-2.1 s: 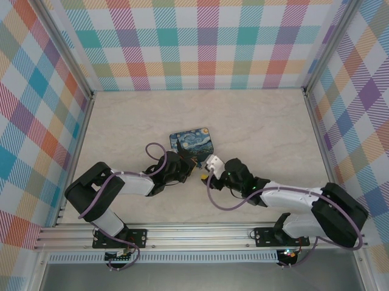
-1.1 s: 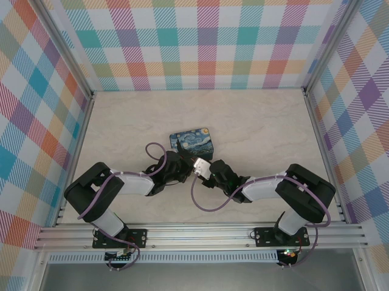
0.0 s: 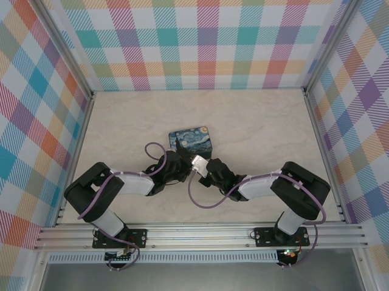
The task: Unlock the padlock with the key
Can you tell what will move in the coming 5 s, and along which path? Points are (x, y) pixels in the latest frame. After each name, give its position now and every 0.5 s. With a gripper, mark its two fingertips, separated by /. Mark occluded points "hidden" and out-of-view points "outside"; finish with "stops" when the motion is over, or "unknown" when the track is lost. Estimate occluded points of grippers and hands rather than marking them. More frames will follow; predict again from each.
robot's right gripper: (199, 166)/(199, 166) (198, 166)/(199, 166) (198, 167)/(198, 167) (199, 166)/(199, 166) (201, 171)/(207, 165) (205, 173)/(211, 165) (202, 170)/(207, 162) (203, 166)/(203, 166) (203, 166)/(203, 165) (202, 164)/(202, 164) (206, 165)/(213, 160)

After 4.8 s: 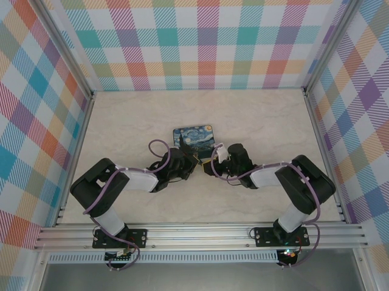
robot's left gripper: (198, 161)/(198, 161) (196, 163)/(196, 163) (195, 163)/(195, 163) (195, 163)/(195, 163) (195, 163)/(195, 163) (195, 163)/(195, 163) (195, 163)/(195, 163) (194, 162)/(194, 162) (197, 160)/(197, 160) (198, 161)/(199, 159) (188, 165)/(196, 155)
robot's right gripper: (203, 165)/(206, 162) (203, 174)/(212, 163) (201, 175)/(209, 163) (199, 169)/(203, 162) (199, 168)/(201, 166) (200, 168)/(201, 166) (199, 167)/(201, 165) (199, 166)/(200, 166) (202, 164)/(203, 163) (204, 163)/(204, 163) (207, 164)/(207, 164)

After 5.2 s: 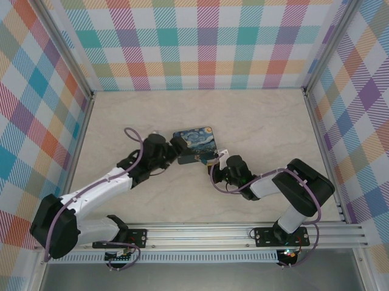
small silver key: (206, 166) (207, 168) (208, 169) (205, 170) (198, 172) (197, 172) (196, 167) stops
robot's left gripper: (173, 154)/(184, 143) (163, 142)/(180, 134) (167, 145)/(183, 140) (168, 145)/(183, 140) (169, 147)/(183, 142) (169, 148)/(184, 142) (170, 149)/(184, 144) stops
robot's right gripper: (208, 166)/(208, 166) (208, 170)/(209, 170) (208, 171)/(208, 171) (209, 173)/(213, 171) (207, 169)/(213, 167) (202, 167)/(208, 166) (206, 154)/(214, 154) (211, 162)/(217, 162) (206, 162)/(211, 161) (200, 158)/(206, 158) (200, 157)/(204, 157)

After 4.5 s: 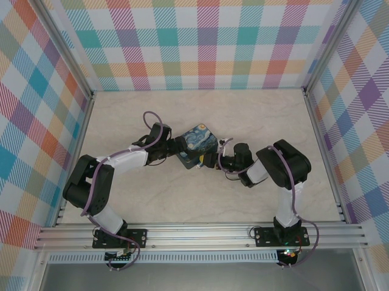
robot's left gripper: (169, 151)/(184, 145) (169, 151)/(183, 145) (169, 151)/(183, 146) (168, 152)/(183, 146) (167, 152)/(181, 147) (166, 154)/(180, 148) (166, 154)/(180, 148) (165, 154)/(180, 148) (165, 154)/(180, 148) (165, 154)/(179, 148) (163, 157)/(178, 151)

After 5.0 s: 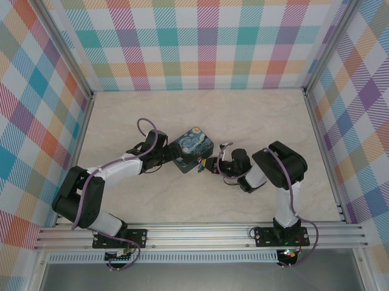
small teal padlock: (202, 166) (207, 159) (217, 160) (226, 172) (224, 186) stops
small silver key: (199, 172) (204, 165) (216, 166) (226, 179) (225, 193) (221, 192) stops
robot's left gripper: (163, 157)/(178, 151) (163, 157)/(178, 151) (160, 157)/(178, 151) (149, 146)/(169, 139) (140, 146)/(161, 140) (138, 145)/(160, 139) (123, 147)/(145, 140) (113, 151)/(137, 148) (118, 155)/(140, 153) (125, 147)/(147, 147) (129, 149)/(149, 150)
robot's right gripper: (203, 161)/(203, 161) (206, 155)/(206, 155) (218, 155)/(218, 155) (228, 174)/(229, 175) (224, 183)/(224, 183) (220, 178)/(227, 178) (238, 154)/(251, 153) (259, 158)/(280, 159) (257, 146)/(277, 146) (255, 138)/(275, 137) (255, 138)/(275, 137)

